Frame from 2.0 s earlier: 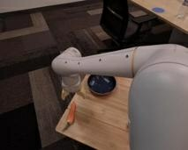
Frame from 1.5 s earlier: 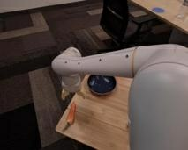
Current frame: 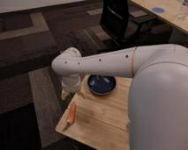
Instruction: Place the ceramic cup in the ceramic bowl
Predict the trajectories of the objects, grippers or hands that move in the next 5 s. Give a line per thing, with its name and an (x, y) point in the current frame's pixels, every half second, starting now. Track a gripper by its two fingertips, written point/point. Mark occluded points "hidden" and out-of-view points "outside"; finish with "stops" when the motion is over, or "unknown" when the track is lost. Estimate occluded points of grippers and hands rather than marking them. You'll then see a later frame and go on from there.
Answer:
robot's right gripper: (65, 99)/(84, 96) (65, 99)/(84, 96) (65, 99)/(84, 96) (65, 99)/(84, 96) (65, 98)/(84, 96) (65, 99)/(84, 96) (65, 98)/(84, 96) (65, 98)/(84, 96) (68, 96)/(86, 95) (84, 88)/(102, 88) (93, 86)/(111, 85)

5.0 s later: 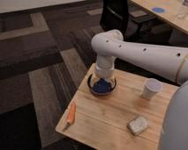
white ceramic cup: (152, 89) (152, 89) hidden hidden hidden (152, 89) (152, 89) (152, 89) (151, 88) (146, 85) (134, 78)
robot's right gripper: (93, 86)/(111, 85) (96, 87)/(114, 86) (110, 78)/(128, 78) (120, 72)/(138, 72) (122, 72)/(140, 71) (129, 72)/(146, 73) (134, 76)/(151, 79) (136, 82)/(153, 85) (139, 85)/(147, 85) (140, 80)/(142, 80) (123, 73)/(125, 73)

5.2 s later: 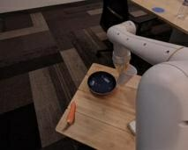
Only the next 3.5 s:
white ceramic cup: (127, 75) (115, 72) (106, 73) (102, 74) (104, 75) (104, 75) (103, 76) (103, 77)
robot's right gripper: (119, 71)/(120, 71) (108, 70)/(109, 69) (99, 73)/(100, 73) (96, 74)/(97, 73) (98, 76)/(98, 75) (97, 77)/(98, 75) (94, 82)/(101, 70) (92, 82)/(102, 67)

